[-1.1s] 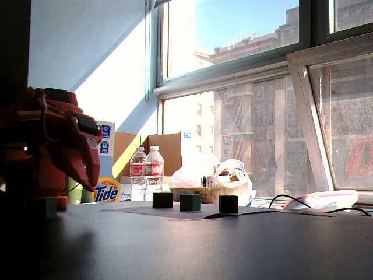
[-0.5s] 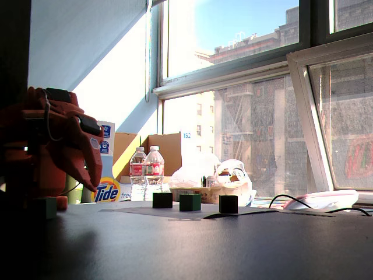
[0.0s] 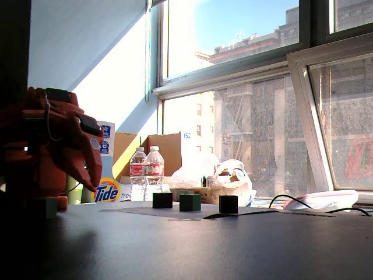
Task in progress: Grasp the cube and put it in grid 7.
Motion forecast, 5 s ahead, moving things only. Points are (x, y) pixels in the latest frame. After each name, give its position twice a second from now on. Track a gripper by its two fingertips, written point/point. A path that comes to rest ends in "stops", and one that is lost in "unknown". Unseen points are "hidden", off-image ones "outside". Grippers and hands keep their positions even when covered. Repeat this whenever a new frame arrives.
green cube: (42, 208) (42, 208) (42, 208) (42, 208) (42, 208) (43, 208) (101, 148) (182, 137) (199, 185) (196, 191) (193, 195)
orange robot gripper: (95, 191)/(97, 187) (83, 195)/(85, 192) (58, 185)/(76, 179) (33, 175)/(66, 167) (23, 202)/(63, 194) (27, 213)/(55, 212) (91, 156)/(114, 149) (175, 143)/(185, 132) (195, 190)/(202, 184) (191, 196)/(199, 190) (185, 167)/(193, 161)

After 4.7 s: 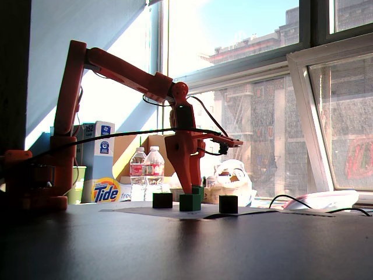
green cube: (195, 194) (192, 196) (188, 198) stops
orange robot gripper: (189, 198)/(198, 192) (182, 146)/(190, 140) (175, 94)/(181, 88) (104, 142)/(106, 137) (82, 190)/(84, 187) (75, 209)/(78, 205) (74, 210)/(76, 206) (73, 208)/(76, 204) stops

